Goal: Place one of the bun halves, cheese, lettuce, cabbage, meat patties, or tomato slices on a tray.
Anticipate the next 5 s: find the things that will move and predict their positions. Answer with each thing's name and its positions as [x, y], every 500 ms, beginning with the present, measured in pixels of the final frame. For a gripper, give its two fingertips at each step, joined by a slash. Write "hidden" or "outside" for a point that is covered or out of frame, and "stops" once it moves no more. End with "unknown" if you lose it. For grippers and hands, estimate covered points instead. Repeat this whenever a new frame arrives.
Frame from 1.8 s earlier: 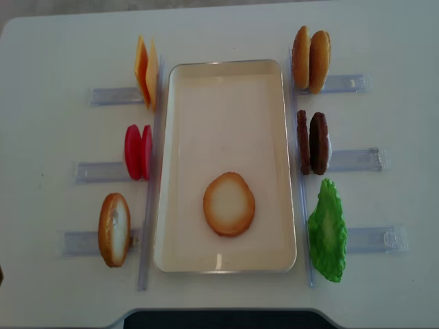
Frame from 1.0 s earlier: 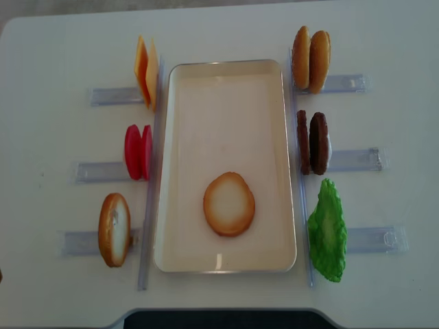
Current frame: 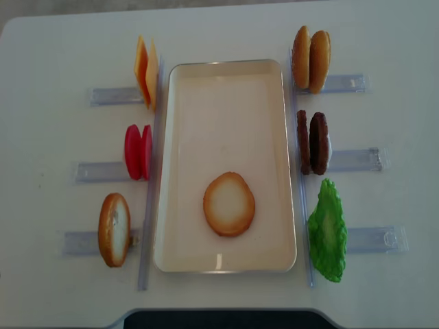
green lettuce leaf: [331, 223] [331, 223] [331, 223] [331, 223] [331, 223] [331, 223] [331, 223] [335, 221] [338, 213] [316, 216] [251, 234]
black robot gripper: outside outside [400, 225]/[422, 236] [356, 216]/[376, 222] [335, 216]/[355, 218] [325, 221]/[342, 221] [330, 220]/[340, 219] [341, 214]/[347, 213] [348, 204]/[355, 203] [323, 205]/[330, 204] [259, 223]/[264, 222]

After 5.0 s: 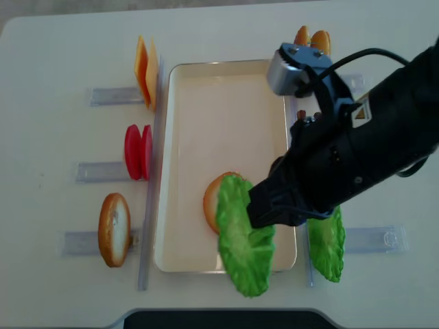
green lettuce leaf: [245, 236] [194, 246] [188, 225] [199, 217] [210, 208] [213, 206] [217, 202] [222, 197] [225, 197] [227, 199] [229, 200]
black robot gripper: [253, 225]/[259, 223] [201, 232]/[206, 231] [193, 217]/[198, 217] [204, 209]/[209, 208] [215, 200]/[219, 199] [219, 197]/[223, 196] [225, 192]/[229, 191] [231, 187]/[235, 186] [233, 189]/[241, 185] [236, 191]/[250, 184] [247, 185]/[262, 181]

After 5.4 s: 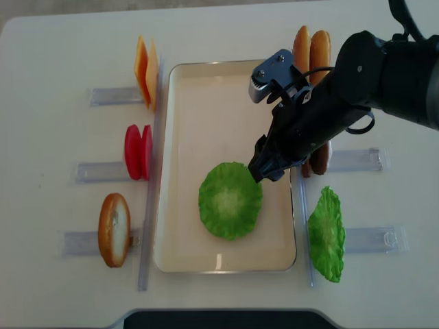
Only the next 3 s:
black robot gripper: [256, 180]/[272, 179] [287, 173]/[307, 170] outside outside outside outside outside

